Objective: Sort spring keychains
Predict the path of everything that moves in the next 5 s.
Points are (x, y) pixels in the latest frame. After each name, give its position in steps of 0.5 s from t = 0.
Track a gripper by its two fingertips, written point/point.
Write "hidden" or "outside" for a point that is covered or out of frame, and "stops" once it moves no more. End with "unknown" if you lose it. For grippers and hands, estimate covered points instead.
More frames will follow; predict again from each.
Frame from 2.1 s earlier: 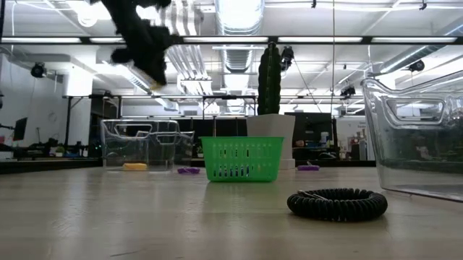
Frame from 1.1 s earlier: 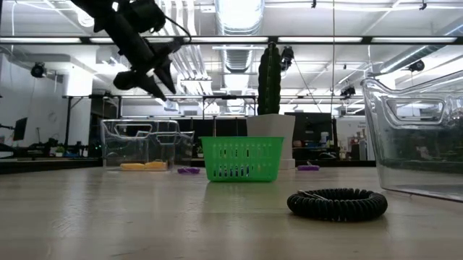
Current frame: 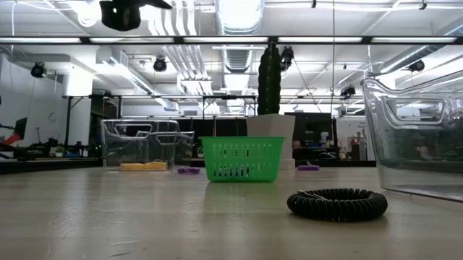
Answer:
black spring keychain: (337, 204) (337, 204) (337, 204) (334, 203) (326, 198) (315, 89) hidden hidden hidden hidden hidden
robot's left gripper: (169, 5)/outside outside outside outside outside outside outside outside stops
robot's right gripper: outside (307, 59)/(303, 90) (326, 136)/(315, 152) (336, 190)/(316, 192) (318, 210)/(314, 209) (280, 103)/(280, 104) outside outside outside outside outside/(376, 22)

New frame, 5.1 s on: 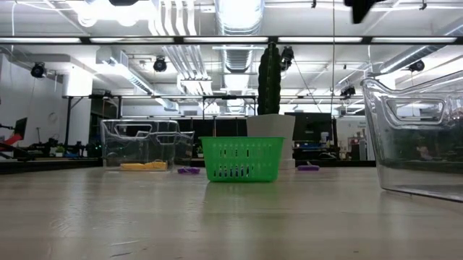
purple spring keychain: (189, 170) (189, 170) (189, 170) (189, 170) (189, 170) (189, 170) (177, 166) (224, 73) (225, 127) hidden hidden
robot's left gripper: outside (164, 50)/(156, 38) (174, 125)/(165, 127) (175, 149)/(164, 152) (186, 152)/(177, 156) (184, 167)/(174, 170) (170, 166)/(170, 166) (222, 65)/(222, 65) (225, 114)/(225, 114) (232, 129)/(234, 121) (231, 62)/(232, 48)
robot's right gripper: outside/(361, 22) (315, 11)/(322, 25) outside/(321, 15) outside/(316, 8) outside/(311, 7) outside/(306, 4) outside/(304, 5) outside/(302, 8) outside/(299, 10) (285, 0)/(297, 14) (296, 36)/(302, 46)

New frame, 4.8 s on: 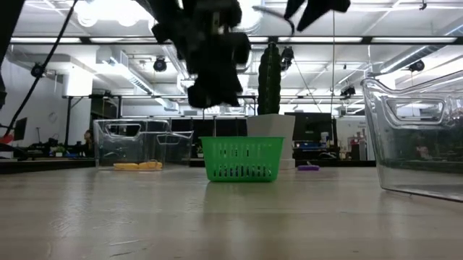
purple spring keychain: (308, 168) (308, 168) (308, 168) (308, 168) (308, 168) (308, 168) (307, 167) (309, 167) (318, 165) (320, 165) (318, 168)
robot's left gripper: (232, 99)/(235, 87) outside outside outside outside stops
robot's right gripper: (287, 20)/(297, 31) (312, 72)/(310, 77) (304, 119)/(304, 120) (303, 133)/(309, 136) (299, 135)/(316, 141) (310, 159)/(329, 162) (312, 168)/(331, 170) (310, 165)/(328, 168) (317, 165)/(337, 166) (336, 157)/(356, 156) (324, 160)/(344, 160)

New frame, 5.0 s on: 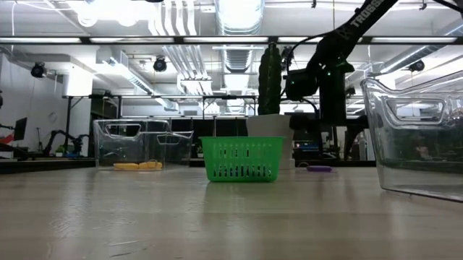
purple spring keychain: (318, 168) (319, 168) (321, 167) (321, 168) (323, 168) (305, 130) hidden hidden hidden hidden hidden
robot's left gripper: outside outside outside outside outside outside outside outside outside (192, 8)/outside (188, 11)/(190, 1)
robot's right gripper: (324, 160)/(344, 160) (326, 168)/(345, 167) (331, 170)/(333, 170) (325, 170)/(336, 171) (330, 173)/(332, 173) (306, 134)/(306, 134) (255, 100)/(255, 100) (241, 135)/(255, 140) (254, 59)/(268, 69) (255, 76)/(263, 79) (260, 115)/(261, 115)

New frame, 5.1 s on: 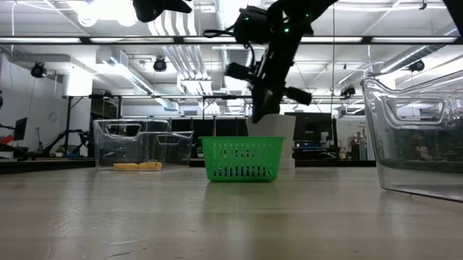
robot's left gripper: (188, 10)/(190, 0) (185, 6)/outside (183, 7)/outside (183, 7)/outside (182, 7)/outside (183, 7)/outside (182, 8)/outside (181, 9)/outside (180, 9)/outside (179, 11)/(179, 2) (178, 12)/(178, 3)
robot's right gripper: (255, 122)/(255, 122) (259, 152)/(259, 152) (263, 152)/(263, 152) (264, 163)/(264, 163) (266, 166)/(266, 166) (265, 152)/(265, 152) (279, 158)/(279, 158) (286, 165)/(286, 165) (287, 155)/(287, 155) (281, 152)/(281, 152) (279, 157)/(279, 157)

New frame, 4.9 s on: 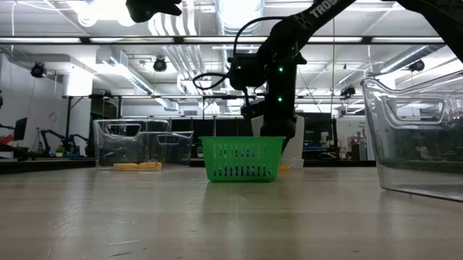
yellow spring keychain: (279, 168) (279, 169) (279, 168) (279, 168) (279, 169) (280, 169) (281, 168) (281, 168) (286, 165) (291, 163) (294, 161)
robot's right gripper: (279, 156)/(279, 156) (284, 164)/(284, 164) (285, 159)/(285, 159) (284, 158)/(284, 158) (282, 163)/(282, 163) (280, 171)/(280, 171) (291, 161)/(291, 161) (276, 159)/(276, 159) (284, 167)/(284, 167) (300, 163)/(300, 163) (294, 149)/(294, 149)

